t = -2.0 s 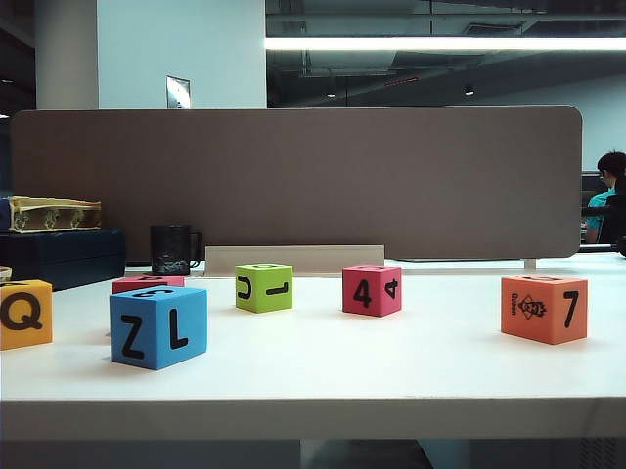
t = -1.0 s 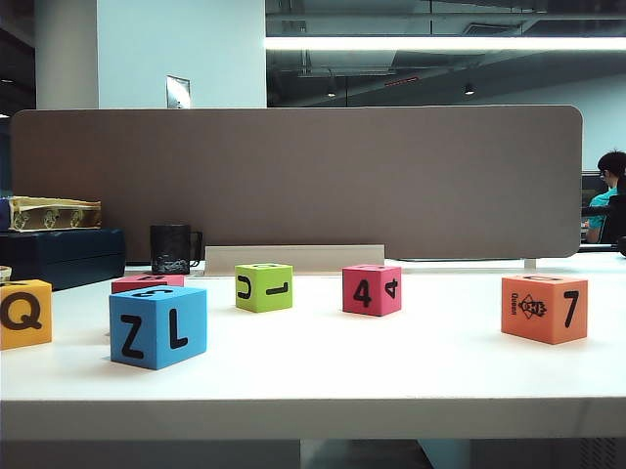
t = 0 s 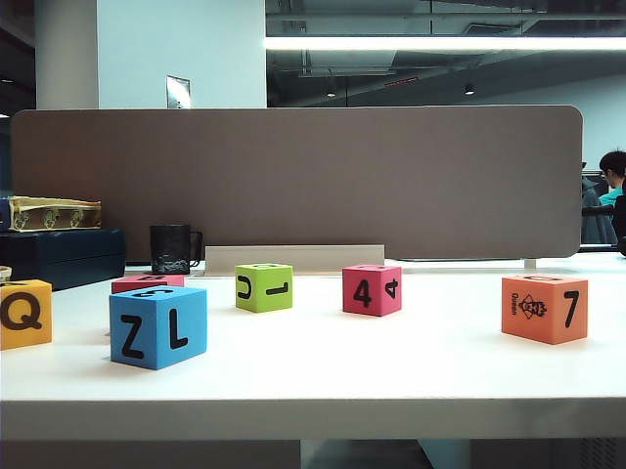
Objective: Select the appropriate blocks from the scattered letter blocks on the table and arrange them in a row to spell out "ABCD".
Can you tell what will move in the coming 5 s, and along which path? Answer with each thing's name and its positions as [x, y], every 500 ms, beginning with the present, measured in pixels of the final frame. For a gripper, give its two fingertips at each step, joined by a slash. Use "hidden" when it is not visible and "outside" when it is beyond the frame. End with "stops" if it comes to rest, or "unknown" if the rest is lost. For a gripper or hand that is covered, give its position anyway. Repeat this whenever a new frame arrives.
pink block marked B, T and 4: [148, 306] [148, 306] [148, 306] [148, 306] [148, 306] [148, 306] [148, 306] [148, 306] [148, 306] [148, 306] [165, 301]
robot's left gripper: outside outside outside outside outside outside/[2, 123] [10, 152]/[12, 152] [78, 204]/[97, 201] [115, 228]/[159, 218] [93, 267]/[170, 256] [116, 300]/[185, 290]
robot's right gripper: outside outside outside outside outside outside [439, 24]/[440, 25] [400, 38]/[401, 39] [407, 28]/[408, 29] [419, 40]/[420, 40] [422, 42]/[423, 43]

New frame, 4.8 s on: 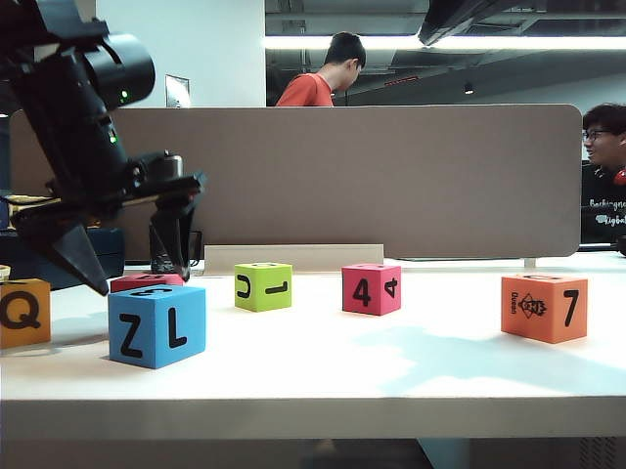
pink block marked B, T and 4: [148, 306] [191, 295] [216, 294] [222, 303] stops
pink block marked C, 4 and 5: [372, 290] [372, 290] [372, 290] [372, 290] [372, 290] [372, 290] [372, 290] [372, 290] [372, 290] [372, 290] [369, 270]
robot's left gripper: [108, 285]/[185, 273] [137, 301]/[188, 292] [196, 299]/[241, 289] [197, 307]/[261, 291] [225, 217]/[289, 206] [263, 221]/[319, 216] [322, 228]/[376, 223] [340, 260]/[396, 257] [349, 268]/[401, 266] [350, 277]/[399, 275] [356, 278]/[391, 276]
robot's right gripper: [422, 42]/[423, 43] [427, 47]/[429, 47] [434, 54]/[435, 54] [434, 55]/[436, 55] [441, 59]/[442, 59] [474, 72]/[475, 72] [475, 57]/[477, 57] [481, 62]/[483, 62] stops

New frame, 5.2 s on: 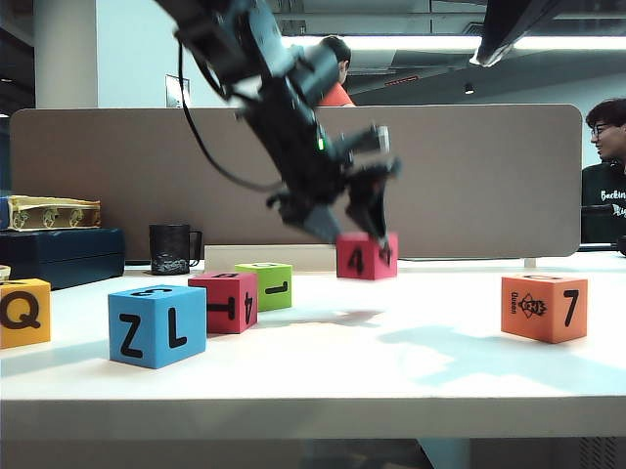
pink block marked C, 4 and 5: [367, 256] [335, 246] [343, 240] [347, 272] [347, 285] [339, 285] [348, 285] [340, 290] stops
robot's left gripper: [351, 252]/[386, 249] [317, 240]/[357, 232] [319, 241]/[363, 223] [323, 269]/[363, 255] [325, 283]/[361, 265] [315, 280]/[362, 264] [330, 263]/[396, 251] [309, 239]/[370, 253] [284, 251]/[332, 265] [286, 254]/[324, 271] [305, 241]/[340, 258]
robot's right gripper: [482, 63]/[483, 63] [482, 63]/[483, 63] [481, 63]/[483, 63] [481, 62]/[482, 63] [481, 62]/[482, 62] [480, 62]/[482, 62] [480, 61]/[481, 62] [479, 61]/[480, 61] [480, 62]/[482, 62] [486, 67]/[487, 67] [490, 72]/[492, 73]

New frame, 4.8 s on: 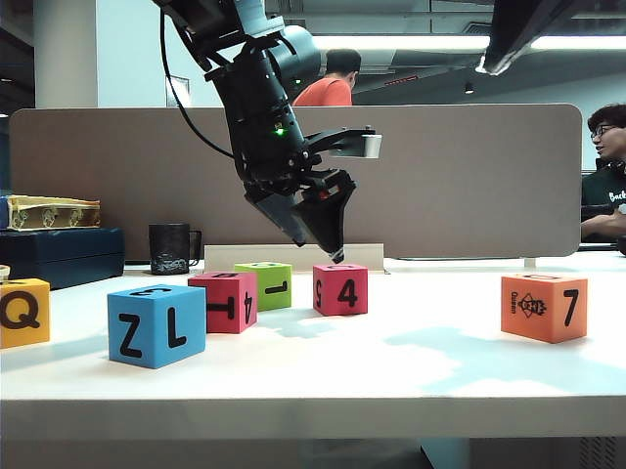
pink block marked C, 4 and 5: [340, 290] [340, 290] [342, 283] [355, 289] [361, 292] [361, 292] [367, 293] [363, 292] [362, 292] [360, 291] [355, 286]
robot's left gripper: [304, 243]/[339, 260] [322, 236]/[358, 248] [311, 274]/[345, 289] [333, 253]/[368, 268] [340, 257]/[378, 271] [346, 280]/[384, 295] [351, 284]/[376, 293] [340, 255]/[369, 259] [334, 241]/[383, 247] [342, 283]/[389, 292] [351, 288]/[378, 293]

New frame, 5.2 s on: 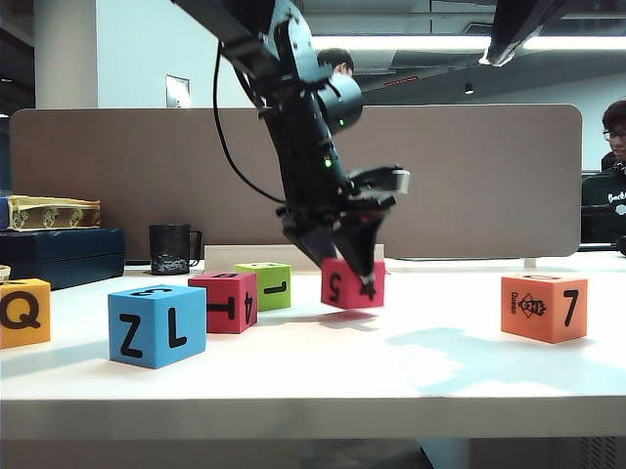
pink block marked C, 4 and 5: [353, 283] [331, 245] [314, 270] [309, 285] [305, 299] [304, 308] stops
robot's left gripper: [342, 281]/[369, 286] [313, 245]/[351, 240] [295, 271]/[337, 272] [279, 282]/[324, 282] [284, 298]/[332, 297] [266, 300]/[340, 300] [286, 227]/[353, 222] [197, 104]/[255, 101] [189, 58]/[222, 56] [201, 57]/[214, 56] [205, 54]/[217, 53]
robot's right gripper: [492, 62]/[493, 63] [492, 62]/[493, 63] [492, 62]/[493, 62] [488, 60]/[490, 60] [488, 60]/[490, 60] [488, 60]/[490, 60] [488, 59]/[489, 60] [501, 119]/[502, 119] [512, 226]/[513, 226] [530, 268]/[531, 268] [548, 285]/[549, 284]

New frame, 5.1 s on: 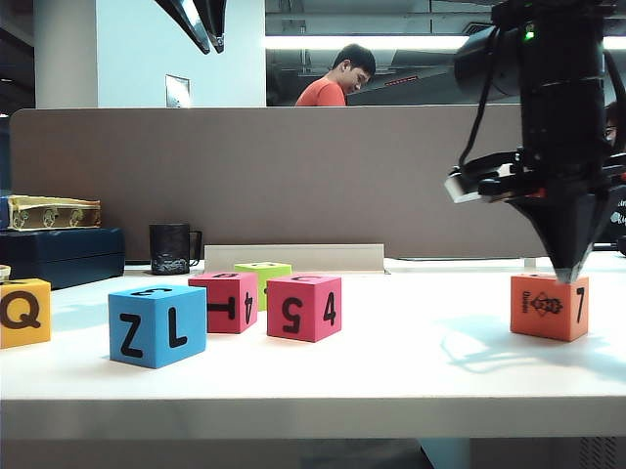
orange block with queen picture: [550, 307] [560, 303] [562, 303] [561, 303] [548, 299] [521, 290] [510, 288] [515, 291] stops
robot's left gripper: [207, 53]/[219, 52] [268, 31]/[275, 26] [287, 17]/[293, 10] [296, 7]/[298, 5] [298, 6]/[300, 4] [299, 5]/[300, 3] [299, 5]/[301, 3] [302, 1]/outside stops
robot's right gripper: [567, 282]/[568, 282] [592, 276]/[593, 276] [615, 272]/[616, 271] [623, 281]/[624, 280] [590, 322]/[592, 321] [555, 296]/[556, 296] [546, 293]/[547, 292] [525, 258]/[547, 253] [469, 262]/[538, 263] [472, 277]/[540, 275] [477, 276]/[530, 274]

